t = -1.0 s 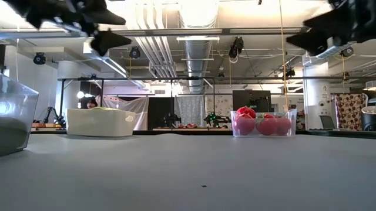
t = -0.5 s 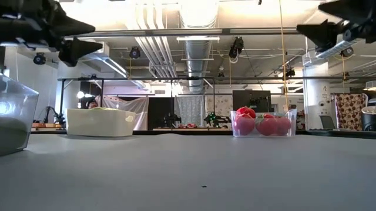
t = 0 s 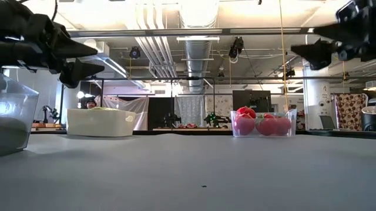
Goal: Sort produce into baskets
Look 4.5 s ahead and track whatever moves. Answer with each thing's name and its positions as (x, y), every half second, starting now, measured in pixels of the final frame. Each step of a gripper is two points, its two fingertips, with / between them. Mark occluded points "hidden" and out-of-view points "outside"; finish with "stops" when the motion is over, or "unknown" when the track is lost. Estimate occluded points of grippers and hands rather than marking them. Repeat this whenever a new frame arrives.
robot's left gripper: (103, 67)/(96, 53) (102, 64)/(92, 52) (101, 62)/(89, 52) (102, 68)/(92, 58) (102, 70)/(92, 61) (103, 73)/(92, 64) stops
robot's right gripper: (312, 37)/(291, 52) (312, 61)/(295, 82) (308, 60)/(293, 82) (308, 60)/(293, 82) (308, 60)/(293, 82) (309, 39)/(293, 64) (308, 38)/(293, 63) (313, 36)/(295, 62) (323, 31)/(299, 60) (326, 30)/(301, 60)

